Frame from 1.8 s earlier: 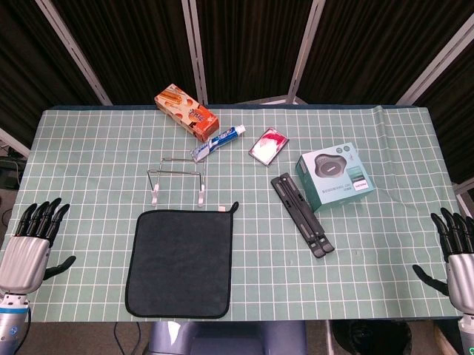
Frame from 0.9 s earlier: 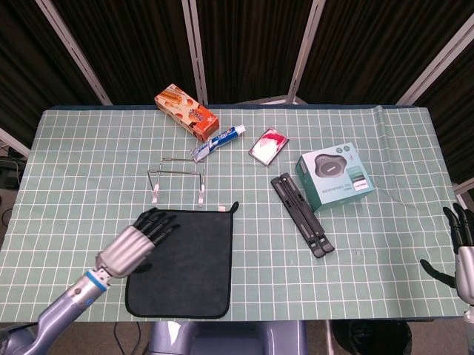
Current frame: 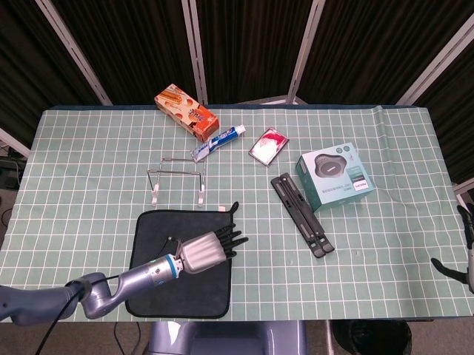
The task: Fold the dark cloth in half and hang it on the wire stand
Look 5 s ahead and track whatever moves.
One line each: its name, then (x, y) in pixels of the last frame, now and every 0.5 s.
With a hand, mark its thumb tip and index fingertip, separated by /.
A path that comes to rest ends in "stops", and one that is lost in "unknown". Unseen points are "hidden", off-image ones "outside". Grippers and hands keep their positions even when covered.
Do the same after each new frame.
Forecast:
dark cloth with blue underside: (181, 263) (181, 263) (181, 263) (181, 263) (178, 263) (172, 263) (164, 263) (159, 263) (157, 263) stops
left hand: (221, 257)/(236, 254) (226, 260)/(241, 257) (226, 259)/(238, 256) (225, 258)/(234, 256) (219, 255)/(226, 254) (200, 253)/(207, 251) (172, 255)/(179, 252) (153, 257)/(161, 255) (143, 254)/(150, 252) (139, 252)/(147, 249) (131, 255)/(152, 239)
right hand: (433, 260)/(458, 206) (437, 259)/(465, 206) (437, 260)/(466, 206) (436, 260)/(464, 207) (434, 261)/(462, 208) (431, 262)/(457, 209) (427, 263)/(453, 210) (424, 263)/(448, 210) (423, 263)/(446, 210) stops

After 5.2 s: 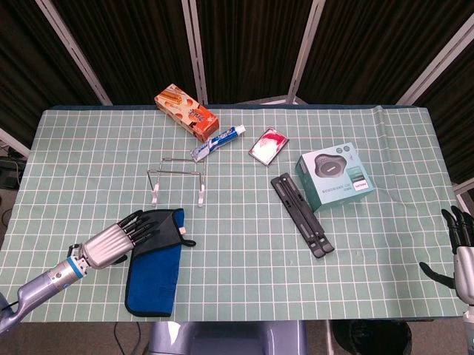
left hand: (126, 258)/(155, 233) (136, 248)/(163, 221) (167, 246)/(186, 237) (181, 245)/(195, 243) (182, 245)/(195, 243) (183, 246)/(194, 245) (184, 247)/(191, 246) (184, 246)/(190, 245) (167, 228)/(173, 227) (143, 217)/(155, 205) (145, 232)/(167, 197)
right hand: (421, 264)/(443, 210) (421, 264)/(444, 210) (427, 263)/(452, 210) (429, 262)/(455, 209) (429, 262)/(454, 209) (429, 262)/(454, 209) (429, 262)/(453, 209) (429, 262)/(454, 209) (428, 263)/(453, 209) stops

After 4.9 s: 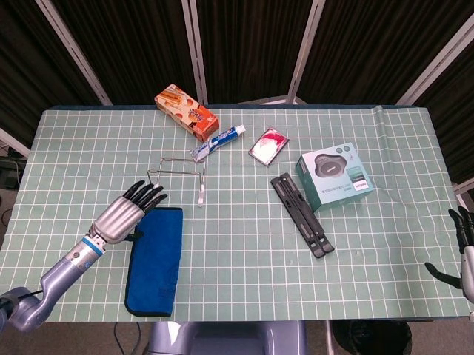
dark cloth with blue underside: (154, 261) (154, 261) (154, 261) (154, 261) (155, 261) (155, 262) (155, 263) (155, 262) (159, 244) (164, 204) (170, 173)
left hand: (142, 234)/(166, 196) (157, 224)/(174, 200) (167, 216)/(179, 199) (171, 218)/(181, 204) (173, 219)/(181, 208) (172, 221)/(178, 215) (171, 223)/(176, 218) (168, 225)/(173, 219) (155, 217)/(161, 209) (153, 183)/(160, 174) (159, 152)/(167, 143)
right hand: (426, 264)/(450, 211) (427, 264)/(451, 210) (427, 263)/(450, 209) (427, 263)/(449, 209) (427, 263)/(449, 210) (426, 264)/(448, 211) (426, 265)/(448, 211) (426, 265)/(448, 212) (427, 265)/(450, 212) (431, 264)/(458, 210) (435, 263)/(461, 209)

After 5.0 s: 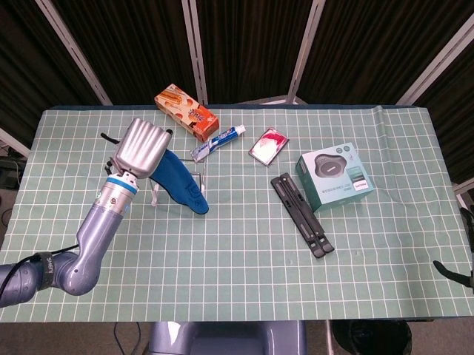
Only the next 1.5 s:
dark cloth with blue underside: (170, 173) (174, 163) (176, 164) (178, 167)
left hand: (159, 152)/(167, 143) (167, 135)/(174, 127) (178, 136)/(186, 128) (186, 140)/(195, 129)

